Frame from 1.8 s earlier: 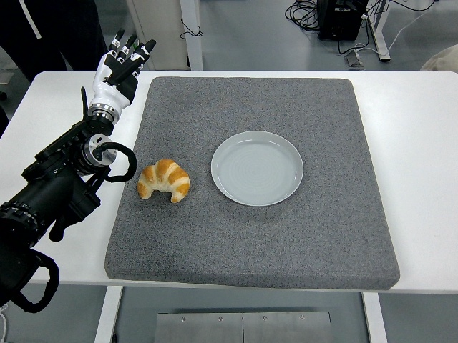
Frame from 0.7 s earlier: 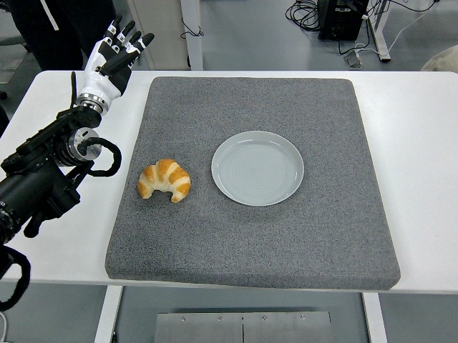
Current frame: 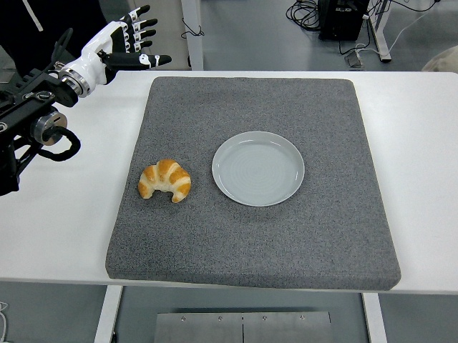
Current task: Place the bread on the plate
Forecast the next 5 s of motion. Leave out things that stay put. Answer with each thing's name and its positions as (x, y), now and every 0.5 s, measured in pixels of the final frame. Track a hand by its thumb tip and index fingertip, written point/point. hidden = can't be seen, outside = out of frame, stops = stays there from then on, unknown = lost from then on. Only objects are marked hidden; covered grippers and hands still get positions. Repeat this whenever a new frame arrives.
croissant: (164, 179) (164, 179) (164, 179) (164, 179) (164, 179) (164, 179) (164, 179) (164, 179) (164, 179) (166, 173) (159, 139)
black and white robot hand: (170, 59)/(149, 7) (167, 84)/(160, 21) (163, 123)/(175, 50) (165, 133)/(174, 60) (157, 159)/(173, 87) (152, 182)/(175, 117) (155, 194)/(178, 132) (161, 201)/(183, 140) (164, 198)/(185, 142) (170, 188)/(186, 154) (163, 154)/(178, 123)

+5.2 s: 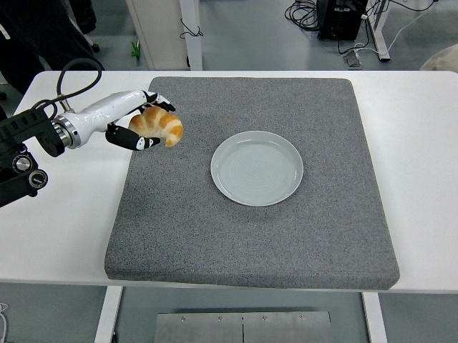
croissant: (156, 126) (166, 73) (204, 69) (242, 100) (256, 131) (251, 149) (250, 156) (252, 163) (253, 167) (257, 170) (258, 170)
black and white robot hand: (160, 141)/(175, 109) (171, 91)/(187, 56) (207, 86)/(228, 50) (243, 116)/(267, 83) (258, 145)/(281, 116) (254, 162)/(274, 134) (253, 169)/(273, 141) (255, 175)/(275, 147) (255, 179)/(276, 150) (257, 188)/(285, 137) (262, 166)/(279, 103)

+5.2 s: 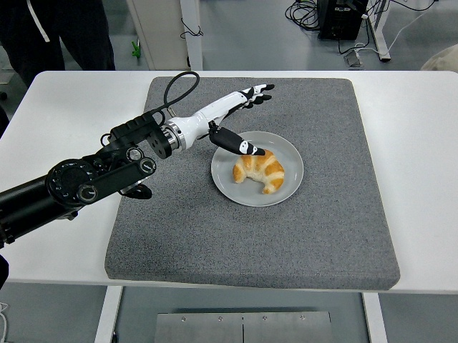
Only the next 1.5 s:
black and white robot hand: (265, 152)/(274, 86) (245, 104)/(229, 50) (209, 63)/(177, 27) (190, 62)/(155, 39)

